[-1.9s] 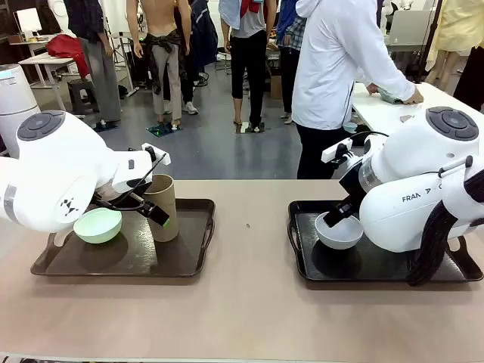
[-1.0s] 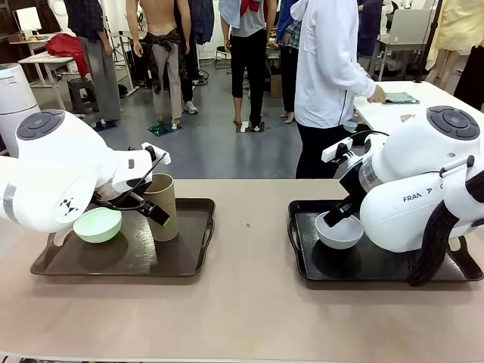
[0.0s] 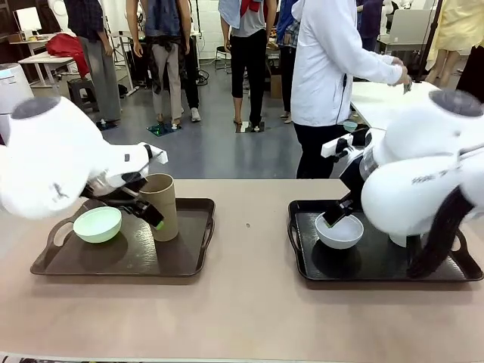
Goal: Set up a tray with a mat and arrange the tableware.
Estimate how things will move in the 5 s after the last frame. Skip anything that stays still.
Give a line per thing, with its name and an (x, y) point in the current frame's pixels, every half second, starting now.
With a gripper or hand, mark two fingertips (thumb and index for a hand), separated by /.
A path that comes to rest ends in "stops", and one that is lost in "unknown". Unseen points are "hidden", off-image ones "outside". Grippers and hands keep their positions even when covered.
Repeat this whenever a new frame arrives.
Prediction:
teal cloth mat: (404, 82) (387, 62) (370, 70) (352, 84) (350, 98) (357, 109) (375, 123) (383, 127) (379, 124) (373, 122) (368, 123)
hand on the left: (408, 76)/(409, 83) (376, 56)/(378, 64) (353, 61)/(351, 70) (331, 72)/(326, 81) (329, 87)/(322, 95) (331, 97)/(325, 106) (347, 111)/(339, 120) (353, 116)/(344, 124) (348, 113)/(341, 121) (342, 108)/(334, 116) (334, 103)/(326, 110)
hand on the right: (400, 63)/(403, 70) (394, 44)/(392, 50) (381, 53)/(383, 59) (367, 69)/(375, 77) (368, 82)/(378, 89) (376, 88)/(387, 95) (394, 98)/(407, 105) (402, 101)/(416, 108) (398, 98)/(412, 105) stops
robot's left gripper: (158, 226)/(134, 210) (62, 204)/(30, 191) (83, 185)/(57, 185) (90, 149)/(88, 179) (63, 109)/(78, 147) (70, 117)/(81, 154) (69, 116)/(81, 154) (69, 115)/(81, 153) (69, 115)/(81, 153) (69, 115)/(81, 153) (82, 113)/(90, 150)
robot's right gripper: (355, 206)/(328, 222) (463, 183)/(420, 201) (456, 176)/(420, 178) (463, 176)/(458, 144) (435, 162)/(444, 121) (443, 166)/(449, 126) (443, 166)/(449, 127) (443, 166)/(449, 127) (443, 166)/(449, 127) (443, 166)/(449, 127) (456, 157)/(447, 127)

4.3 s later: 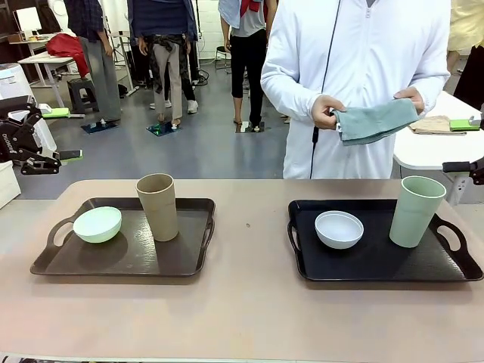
teal cloth mat: (375, 122) (370, 122) (365, 123) (361, 123) (356, 124) (351, 124) (343, 123) (333, 117) (335, 112) (357, 123) (350, 130)
hand on the left: (345, 110)/(337, 119) (337, 105)/(329, 113) (329, 100)/(321, 107) (321, 95)/(312, 101) (314, 90)/(304, 95) (306, 85)/(295, 89) (300, 75)/(289, 78) (318, 55)/(312, 59) (361, 42)/(365, 47) (372, 60)/(374, 65) (368, 67)/(373, 71)
hand on the right: (395, 96)/(409, 102) (398, 98)/(411, 104) (401, 99)/(413, 105) (404, 101)/(415, 107) (408, 102)/(417, 108) (411, 103)/(419, 110) (405, 110)/(414, 116) (388, 98)/(393, 106) (379, 60)/(375, 73) (383, 64)/(380, 75) (381, 62)/(381, 69)
robot's left gripper: (69, 115)/(81, 153) (69, 115)/(81, 153) (143, 107)/(132, 131) (218, 160)/(194, 155) (218, 160)/(194, 155) (226, 174)/(203, 162) (218, 160)/(194, 154) (251, 168)/(222, 158) (253, 169)/(224, 158) (255, 171)/(225, 159) (286, 176)/(253, 167)
robot's right gripper: (443, 166)/(449, 127) (444, 166)/(448, 128) outside/(478, 133) outside outside outside outside outside outside outside (474, 165)/outside

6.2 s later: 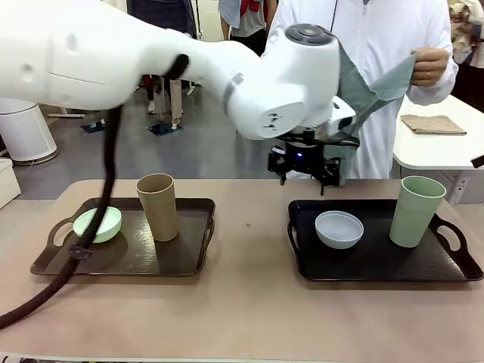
teal cloth mat: (357, 106) (353, 104) (349, 103) (354, 107) (366, 110) (370, 106) (359, 111) (352, 115) (350, 119) (347, 122) (346, 121)
hand on the left: outside outside outside (380, 23)/(384, 27) outside (294, 56)/(291, 63) (294, 56)/(296, 65) (295, 56)/(299, 66) (297, 57)/(300, 67) (299, 57)/(301, 68) (311, 57)/(313, 67)
hand on the right: (411, 51)/(414, 59) (402, 40)/(401, 49) (392, 28)/(388, 40) (386, 18)/(379, 34) (410, 12)/(401, 30) (441, 24)/(434, 35) (433, 50)/(434, 57) (427, 63)/(430, 70) (423, 68)/(427, 75) (419, 73)/(423, 80) (405, 76)/(409, 83)
robot's left gripper: (319, 191)/(282, 181) (319, 186)/(283, 176) (317, 188)/(281, 179) (313, 196)/(278, 188) (317, 194)/(281, 186) (319, 194)/(283, 187) (335, 210)/(299, 201) (333, 212)/(299, 204) (335, 210)/(301, 203) (339, 212)/(305, 205) (339, 214)/(304, 207)
robot's right gripper: (474, 165)/outside (473, 165)/outside (470, 167)/(482, 182) (460, 169)/(480, 188) (464, 166)/(482, 185) (462, 167)/(479, 186) (439, 188)/(451, 202) (433, 191)/(455, 208) (430, 202)/(454, 221) (420, 205)/(437, 224) (416, 206)/(434, 224)

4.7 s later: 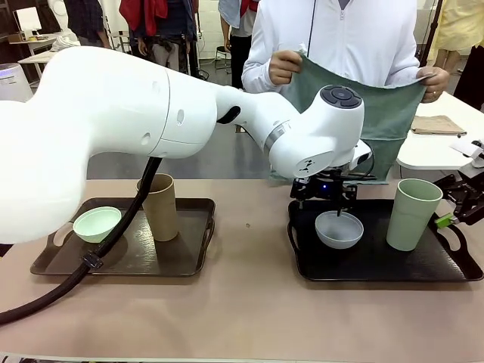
white bowl: (339, 230) (339, 230) (339, 230) (339, 230) (339, 230) (344, 227) (347, 223) (359, 194) (373, 158) (372, 161) (372, 163)
light green cup: (413, 214) (410, 213) (408, 212) (405, 211) (405, 211) (405, 211) (414, 206) (431, 175) (451, 137) stops
teal cloth mat: (346, 123) (346, 120) (346, 116) (346, 114) (346, 115) (351, 132) (355, 117) (365, 145) (377, 184) (382, 216) (385, 244)
hand on the left: (300, 57)/(301, 69) (319, 57)/(320, 66) (337, 56)/(340, 63) (351, 56)/(354, 62) (346, 61)/(349, 67) (312, 68)/(314, 75) (297, 57)/(298, 66) (295, 104)/(299, 115) (296, 165)/(304, 178) (300, 215)/(305, 229) (303, 255)/(305, 272)
hand on the right: (417, 75)/(422, 82) (397, 76)/(400, 84) (377, 77)/(377, 86) (363, 77)/(360, 87) (368, 75)/(364, 84) (417, 73)/(413, 80) (439, 52)/(442, 63) (455, 100)/(457, 112) (469, 164)/(469, 178) outside outside
robot's left gripper: (338, 213)/(304, 206) (340, 215)/(305, 210) (338, 222)/(303, 217) (333, 225)/(307, 222) (325, 225)/(316, 225) (324, 227)/(319, 227) (324, 223)/(323, 223) (342, 178)/(340, 178) (346, 159)/(344, 159) (345, 164)/(343, 164) (345, 164)/(344, 164)
robot's right gripper: (419, 206)/(437, 224) (410, 205)/(428, 224) (403, 207)/(421, 226) (394, 207)/(410, 225) (391, 210)/(406, 226) (394, 219)/(397, 222) (398, 208)/(414, 225) (426, 153)/(445, 173) (435, 137)/(455, 157) stops

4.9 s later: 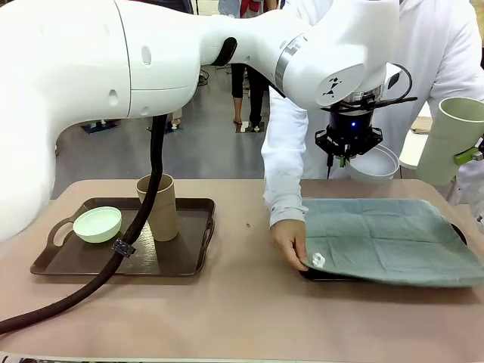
white bowl: (372, 163) (372, 163) (372, 163) (372, 163) (372, 163) (372, 163) (370, 171) (364, 189) (359, 205) (357, 213) (355, 220)
light green cup: (450, 141) (450, 141) (450, 141) (450, 141) (450, 141) (450, 141) (447, 149) (440, 169) (433, 187) (427, 198) (422, 209)
teal cloth mat: (386, 241) (384, 254) stops
beige cloth mat: (433, 125) (433, 125) (433, 125) hidden hidden hidden (433, 125) (433, 125) (432, 121) (431, 100) (430, 79)
hand on the left: (303, 256)/(306, 270) (303, 252)/(298, 278) (266, 165)/(277, 175) (275, 151)/(283, 159) (303, 147)/(307, 157) (362, 117)/(367, 127) (405, 104)/(410, 113) (423, 116)/(429, 125) (438, 122)/(442, 131) (434, 103)/(438, 114) (430, 85)/(434, 97)
hand on the right: outside outside (464, 180)/(464, 200) (405, 155)/(399, 163) (400, 132)/(398, 141) (414, 110)/(415, 118) (422, 97)/(426, 105) outside outside outside (427, 52)/(434, 51)
robot's left gripper: (345, 164)/(344, 164) (345, 164)/(344, 164) (345, 164)/(344, 164) (345, 164)/(344, 164) (345, 164)/(344, 164) (345, 164)/(344, 164) (345, 164)/(344, 164) (341, 180)/(339, 180) (337, 204)/(335, 204) (336, 213)/(334, 214) (332, 223)/(331, 223)
robot's right gripper: (434, 140)/(454, 160) (434, 140)/(454, 160) (434, 140)/(454, 160) (434, 140)/(454, 160) (434, 140)/(454, 160) (434, 140)/(454, 160) (434, 140)/(454, 160) (428, 158)/(447, 178) (417, 184)/(436, 203) (412, 193)/(430, 211) (406, 208)/(423, 226)

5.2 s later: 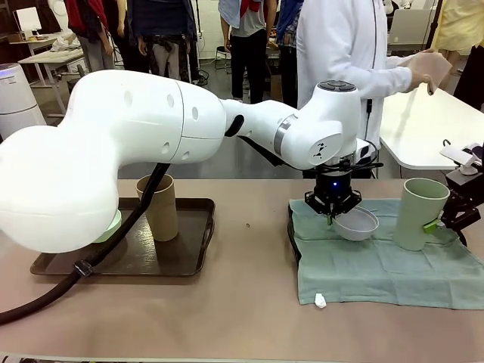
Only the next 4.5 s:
light green cup: (420, 213) (421, 214) (427, 215) stops
beige cloth mat: (430, 70) (386, 64) (298, 61) (242, 59) (198, 79) (158, 84) (143, 96) (138, 108) (128, 117) (105, 119)
hand on the left: (428, 77)/(433, 91) (368, 64)/(371, 71) (291, 58)/(290, 67) outside (197, 73)/(192, 79) (156, 71)/(151, 79) (126, 82)/(122, 92) (110, 94)/(105, 104) (102, 102)/(94, 111) (82, 103)/(76, 113)
hand on the right: (427, 52)/(434, 51) (399, 45)/(396, 61) (312, 41)/(308, 51) (251, 41)/(246, 51) (209, 73)/(204, 78) (168, 67)/(164, 77) (159, 77)/(160, 87) (160, 88)/(166, 97) (158, 97)/(163, 105) (140, 99)/(141, 107)
robot's left gripper: (338, 222)/(326, 222) (343, 220)/(322, 220) (346, 219)/(318, 218) (346, 198)/(316, 197) (331, 180)/(300, 177) (324, 154)/(290, 148) (325, 165)/(292, 159) (326, 161)/(293, 156) (262, 126)/(226, 123) (181, 133)/(139, 126)
robot's right gripper: (405, 212)/(425, 230) (406, 209)/(428, 229) (424, 209)/(448, 228) (449, 200)/(471, 219) outside outside outside outside (480, 100)/(460, 117) (418, 109)/(393, 122)

